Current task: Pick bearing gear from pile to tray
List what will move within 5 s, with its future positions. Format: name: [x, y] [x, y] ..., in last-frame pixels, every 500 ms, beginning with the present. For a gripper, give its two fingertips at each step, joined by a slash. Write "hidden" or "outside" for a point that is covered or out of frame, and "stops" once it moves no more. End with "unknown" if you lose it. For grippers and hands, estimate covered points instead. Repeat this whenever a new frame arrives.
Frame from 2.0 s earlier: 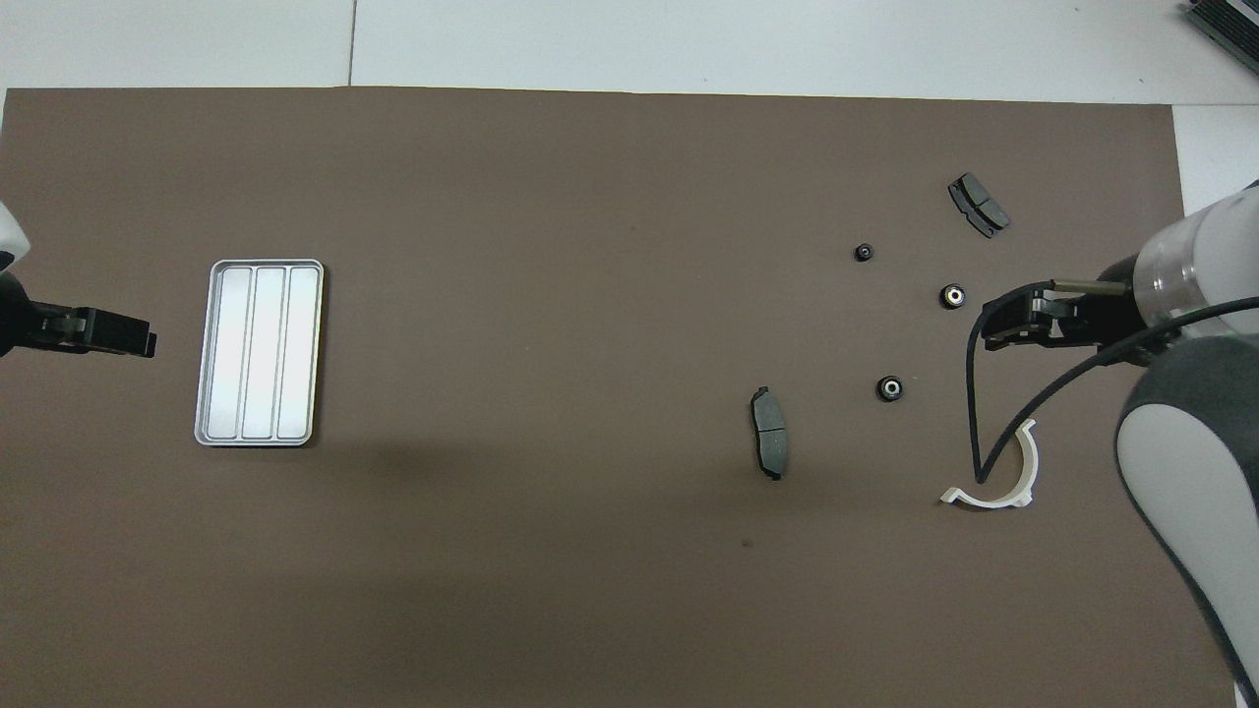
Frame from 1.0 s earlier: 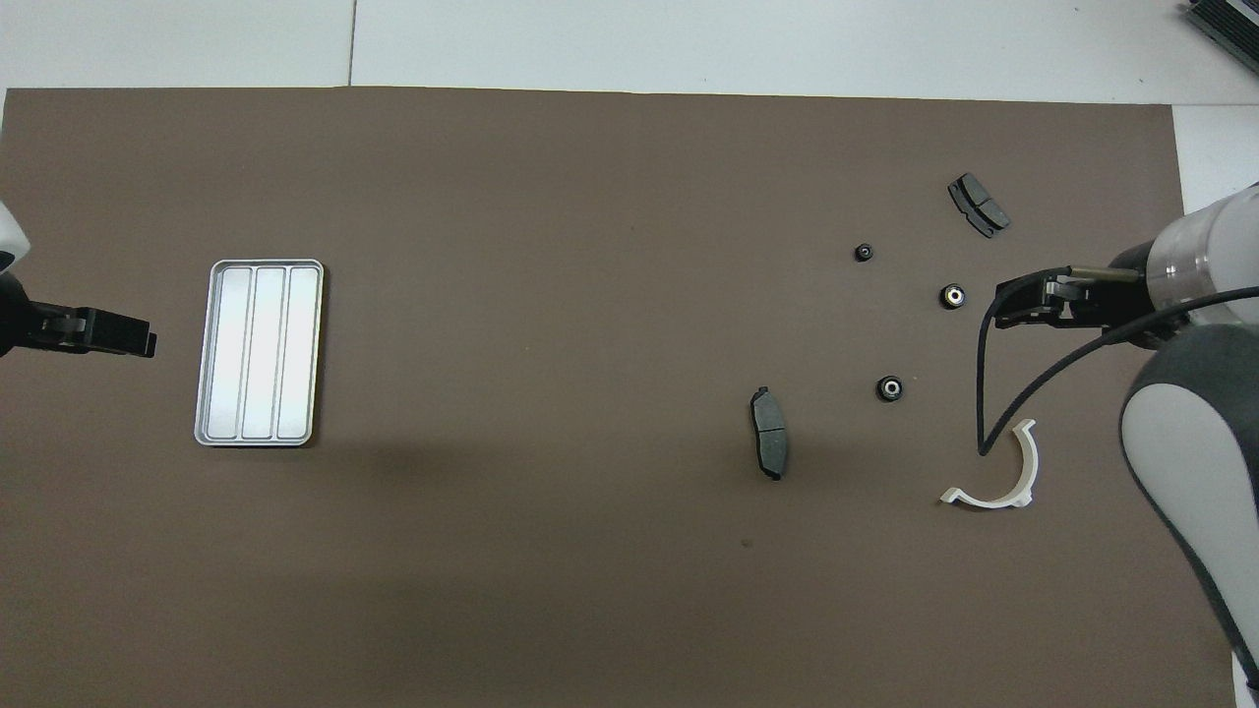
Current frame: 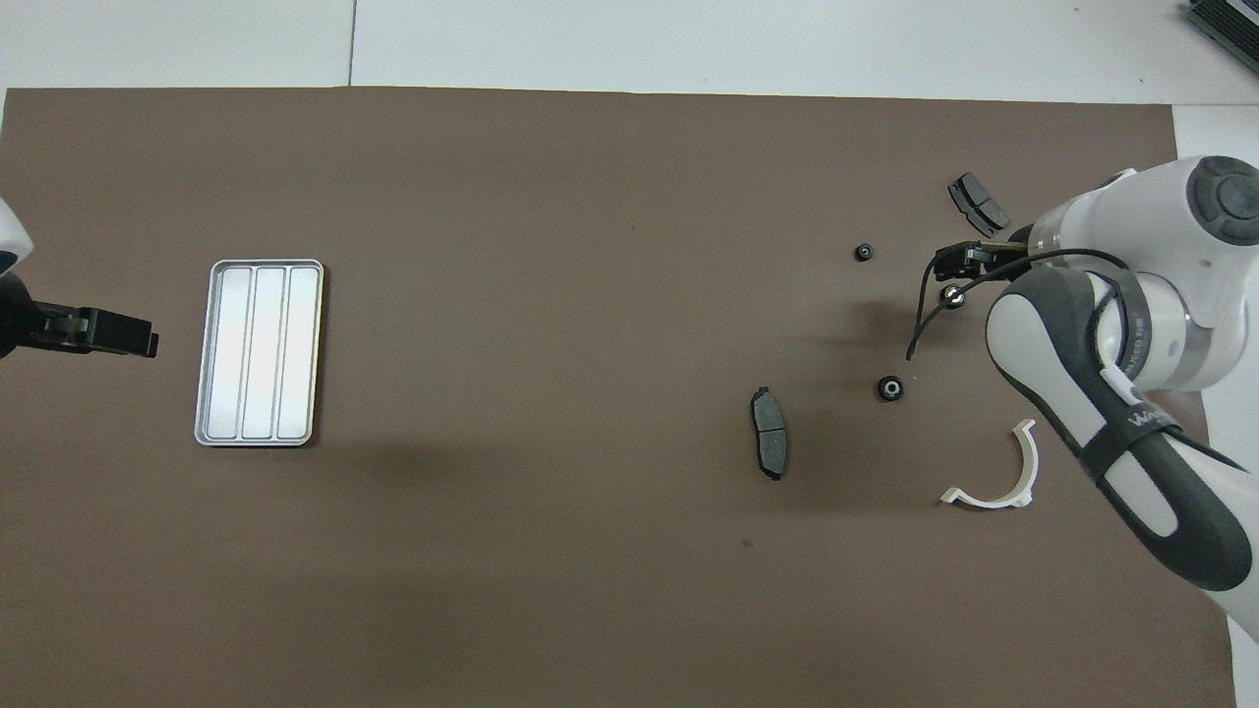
black bearing gear with silver hub: [952, 297] [952, 297] [952, 297] hidden hidden hidden hidden hidden [594, 378] stops
robot's left gripper: [143, 342]/[43, 337] [144, 342]/[44, 336] [144, 342]/[44, 336] [144, 342]/[44, 336] [144, 342]/[44, 337] [155, 343]/[56, 336] [226, 341]/[128, 329] [344, 318]/[248, 314] [476, 278]/[389, 291] [566, 284]/[486, 296] [623, 339]/[551, 343]
robot's right gripper: [1011, 283]/[942, 273] [982, 294]/[918, 285] [967, 298]/[936, 295] [956, 291]/[931, 289] [825, 276]/[799, 271] [686, 328]/[661, 322] [613, 375]/[587, 370] [628, 376]/[573, 367] [714, 333]/[647, 315] [843, 328]/[774, 319] [927, 356]/[857, 358]

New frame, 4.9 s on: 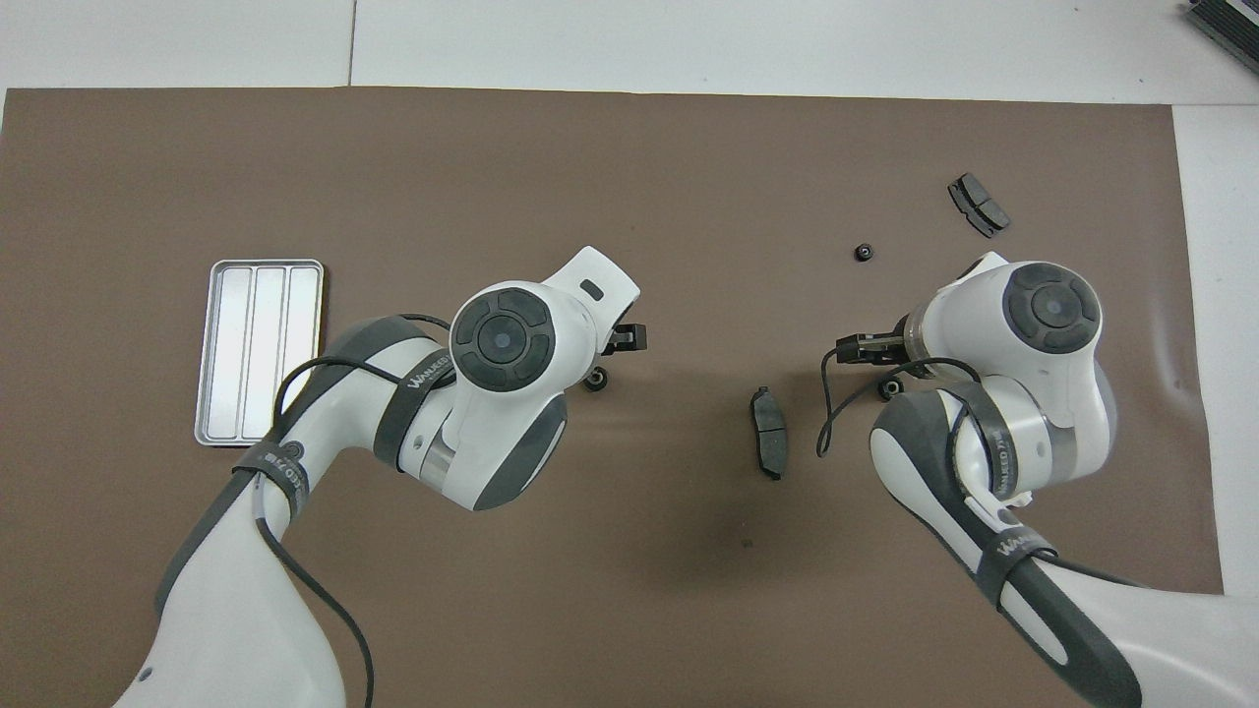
black bearing gear with silver hub: [594, 378] hidden hidden hidden hidden hidden hidden hidden [405, 268] [282, 315] [277, 315]
robot's left gripper: [620, 334]/[547, 339] [632, 372]/[564, 373] [627, 377]/[571, 378] [627, 377]/[571, 376] [627, 379]/[573, 377] [626, 384]/[583, 382] [616, 381]/[590, 380] [598, 362]/[571, 361] [375, 262]/[348, 265] [287, 318]/[255, 317] [317, 300]/[247, 296]
robot's right gripper: [922, 353]/[851, 354] [925, 377]/[861, 381] [911, 391]/[867, 393] [894, 380]/[870, 380] [902, 333]/[876, 333] [898, 308]/[872, 308] [883, 287]/[857, 286] [819, 269]/[793, 267] [714, 296]/[688, 291] [620, 334]/[596, 328] [609, 347]/[580, 341]

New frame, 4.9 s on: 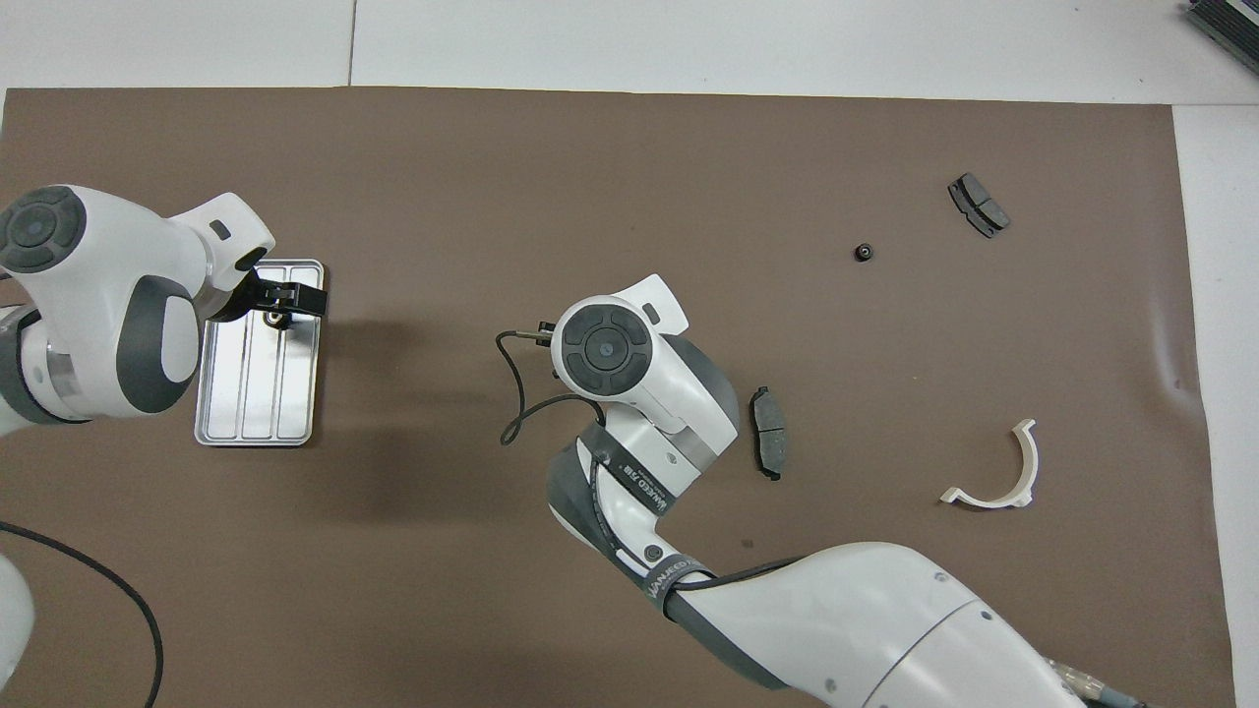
black bearing gear with silver hub: hidden hidden [594, 344] hidden hidden hidden hidden [390, 258] [233, 319] [216, 358] [218, 368]
robot's left gripper: [312, 305]/[244, 301] [412, 290]/[341, 293] [582, 280]/[513, 291] [639, 317]/[573, 321] [639, 343]/[585, 345] [618, 349]/[591, 349] [605, 344]/[578, 345] [408, 261]/[379, 264] [211, 320]/[184, 316] [240, 347]/[178, 335] [349, 280]/[277, 284]
robot's right gripper: [608, 346]/[582, 340] [654, 332]/[588, 318] [776, 264]/[710, 257] [835, 250]/[768, 249] [881, 244]/[817, 253] [892, 244]/[837, 252] [878, 248]/[838, 253] [841, 244]/[825, 245] [692, 282]/[675, 280] [621, 333]/[604, 331] [634, 351]/[590, 347]

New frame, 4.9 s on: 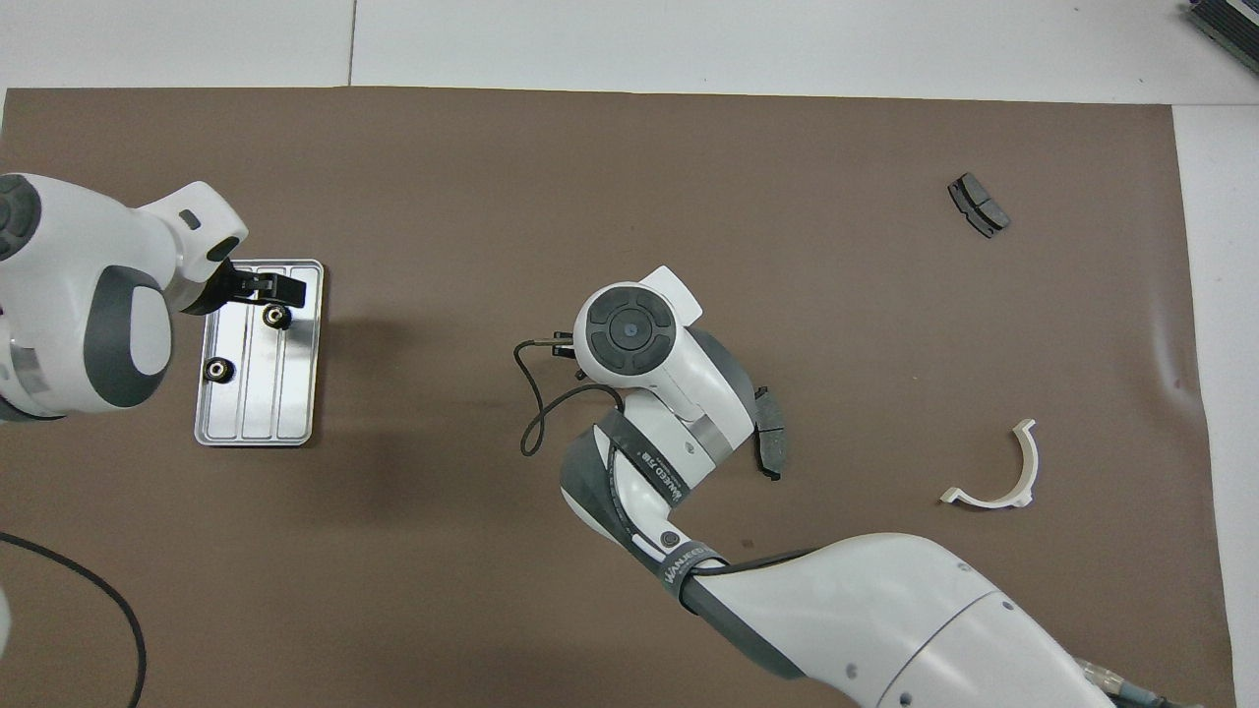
small black bearing gear: hidden [606, 356] hidden hidden hidden hidden hidden [344, 300] [255, 367] [250, 393] [250, 393]
robot's left gripper: [298, 294]/[227, 292] [490, 248]/[423, 266] [616, 302]/[562, 311] [636, 345]/[594, 349] [623, 349]/[597, 351] [619, 351]/[601, 353] [526, 292]/[508, 296] [305, 287]/[286, 288] [277, 364]/[248, 361] [264, 335]/[189, 327] [181, 304]/[89, 295]
robot's right gripper: [624, 353]/[595, 350] [698, 305]/[627, 293] [865, 265]/[785, 256] [940, 273]/[856, 267] [1012, 288]/[919, 284] [1035, 320]/[938, 316] [1037, 334]/[939, 329] [1050, 307]/[950, 301] [1063, 292]/[960, 284] [1099, 298]/[994, 287] [1132, 328]/[1025, 314]

